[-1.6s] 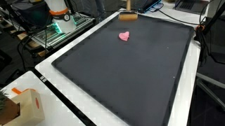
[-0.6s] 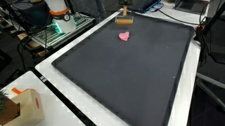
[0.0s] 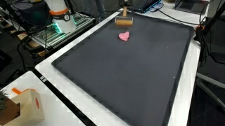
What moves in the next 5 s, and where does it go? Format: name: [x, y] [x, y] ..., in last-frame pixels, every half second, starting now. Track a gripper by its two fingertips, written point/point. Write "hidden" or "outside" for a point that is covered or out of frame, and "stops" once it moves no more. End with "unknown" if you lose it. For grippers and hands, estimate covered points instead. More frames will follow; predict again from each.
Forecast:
wooden hand roller: [124, 17] [125, 16] [126, 15] [127, 13] [126, 9] [126, 6] [125, 2] [125, 3] [123, 8] [121, 19] [122, 25]
gripper: [127, 7]/[126, 9] [127, 7]/[127, 9] [128, 6]/[128, 7] [130, 2]/[130, 3] outside outside outside outside outside [126, 12]/[122, 9] [128, 18]/[123, 16]

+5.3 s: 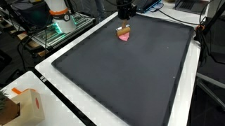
wooden hand roller: [124, 28] [123, 29] [124, 29] [125, 29] [125, 30] [126, 30] [128, 31] [129, 32] [130, 33] [128, 33] [128, 33]
gripper: [128, 21]/[123, 18] [128, 24]/[123, 21] [129, 23]/[124, 21] [130, 24]/[125, 21] [131, 24]/[126, 22] [132, 24]/[127, 22] [133, 25]/[128, 23] [134, 26]/[129, 24] [135, 27]/[130, 25] [132, 27]/[127, 25] [128, 28]/[123, 25]

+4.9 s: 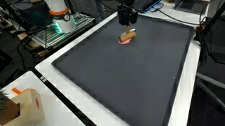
wooden hand roller: [128, 33] [127, 33] [127, 33] [125, 33] [120, 35] [120, 32] [120, 27] [119, 22] [118, 19] [119, 23] [119, 27]
gripper: [128, 28]/[123, 25] [127, 28]/[122, 26] [126, 28]/[121, 25] [125, 28]/[120, 25] [119, 28]/[114, 25] [120, 24]/[115, 21] [119, 11]/[115, 9] [117, 6]/[114, 3] [117, 7]/[115, 4] [118, 15]/[117, 9] [115, 24]/[115, 15]

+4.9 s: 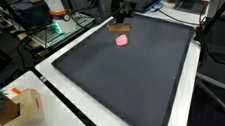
wooden hand roller: [119, 26] [119, 31] [119, 35] [118, 38] [119, 39] [121, 39] [126, 37] [129, 33] [128, 25] [125, 20] [124, 19]
gripper: [117, 22]/[116, 13] [115, 30]/[114, 21] [116, 36]/[116, 27] [116, 40]/[116, 31] [116, 41]/[116, 32] [118, 41]/[118, 32] [123, 38]/[123, 29] [127, 31]/[125, 22] [126, 19]/[124, 12] [123, 13]/[121, 7] [122, 12]/[119, 6]

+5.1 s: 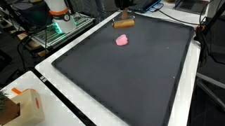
wooden hand roller: [124, 19] [125, 22] [126, 20] [125, 20] [125, 20] [125, 22] [125, 23] [125, 25] [127, 25] [128, 25] [127, 22]
gripper: [122, 12]/[119, 7] [124, 14]/[121, 10] [127, 9]/[122, 8] [124, 9]/[121, 9] [124, 10]/[122, 10] [123, 12]/[122, 12] [123, 14]/[121, 14] [124, 16]/[122, 15] [124, 17]/[123, 16] [125, 17]/[124, 15] [125, 13]/[124, 10]

